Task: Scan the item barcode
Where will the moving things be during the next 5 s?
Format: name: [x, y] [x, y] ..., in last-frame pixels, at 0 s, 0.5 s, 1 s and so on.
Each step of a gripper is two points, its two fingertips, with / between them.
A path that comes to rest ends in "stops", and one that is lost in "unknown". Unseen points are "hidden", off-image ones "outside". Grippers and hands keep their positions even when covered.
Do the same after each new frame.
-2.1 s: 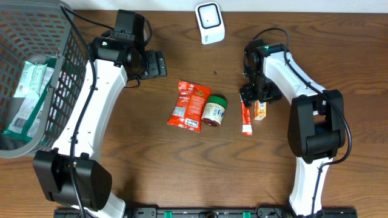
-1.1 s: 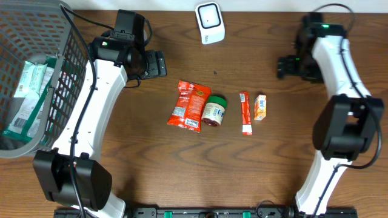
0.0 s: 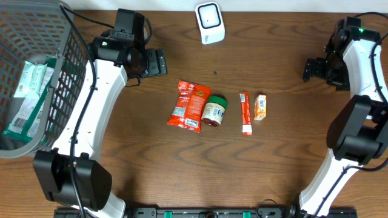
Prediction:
light teal wipes packet: [31, 81] hidden [31, 81] [31, 81] [31, 81] [31, 80] [33, 79] [34, 78] [36, 77] [58, 76] [92, 76]
robot's left gripper: [136, 71]/[163, 66] [66, 23]/[99, 12] outside/[2, 31] [7, 67]/[38, 58] [21, 69]/[46, 64] [20, 68]/[45, 63] [31, 78]/[54, 74] [34, 75]/[47, 73] [37, 72]/[38, 72] [3, 44]/[4, 43] [11, 20]/[12, 19]

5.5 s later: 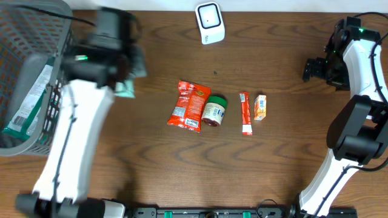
light teal wipes packet: [126, 76] [139, 92] [153, 108] [155, 111] stops
robot's left gripper: [128, 66]/[129, 66] [150, 101]/[151, 101] [147, 102]/[164, 100] [157, 103]/[158, 103] [160, 108]/[164, 108] [152, 100]/[169, 99] [150, 113]/[166, 113] [133, 76]/[157, 75] outside/[8, 43] [10, 98]/[40, 83] [38, 102]/[66, 93]

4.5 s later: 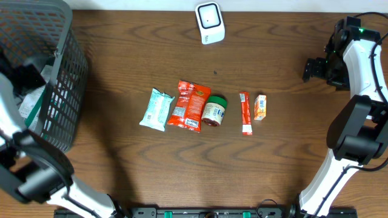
large green and white pouch: [32, 99] [32, 99] [32, 98] [25, 82] [7, 45] [11, 47] [118, 61] [139, 96] [135, 101] [130, 107] [134, 111]
robot's left gripper: [10, 98]/[40, 83] [38, 102]/[66, 93] [48, 104]/[67, 99] [53, 102]/[55, 102] outside [9, 44]/[12, 43] [118, 75]/[120, 74] [140, 95]/[141, 95] [132, 100]/[134, 100] [135, 108]/[136, 108] [142, 113]/[143, 113]

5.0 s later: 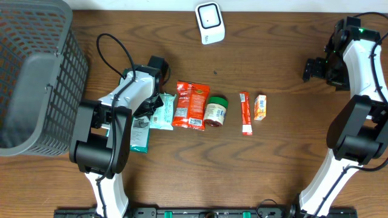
robot's left gripper: [142, 113]/[143, 113] [138, 106]/[154, 100] [142, 96]/[143, 96] [138, 102]/[144, 101] [115, 95]/[140, 88] stops
robot's right gripper: [306, 81]/[335, 89] [306, 81]/[335, 89] [306, 80]/[335, 89] [306, 81]/[335, 89] [306, 81]/[335, 89] [306, 80]/[335, 89] [306, 81]/[335, 89] [306, 80]/[335, 89] [306, 80]/[335, 89] [311, 58]/[345, 66] [321, 51]/[365, 57]

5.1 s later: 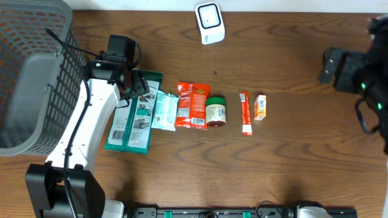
robot's right gripper: [324, 54]/[371, 61] [337, 89]/outside [325, 123]/[371, 131] [312, 113]/[355, 116] [295, 115]/[333, 115] [276, 124]/[309, 123] [276, 124]/[309, 123] [276, 124]/[309, 123] [276, 124]/[309, 123] [276, 123]/[309, 120] [290, 119]/[328, 116]

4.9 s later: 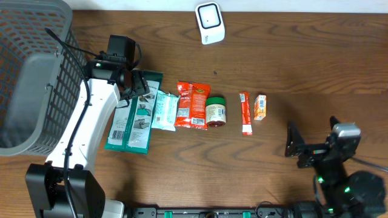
small orange box: [260, 107] [260, 107] [260, 107] [260, 107] [260, 107] [260, 107] [260, 107] [260, 107] [260, 107] [262, 108] [273, 110]
robot's right gripper: [289, 121]/[327, 118] [271, 110]/[296, 105] [274, 112]/[291, 114] [244, 106]/[271, 107] [221, 107]/[245, 105] [216, 108]/[239, 107] [246, 103]/[267, 105] [254, 104]/[274, 107] [258, 108]/[269, 110] [262, 110]/[264, 110] [278, 111]/[280, 111]

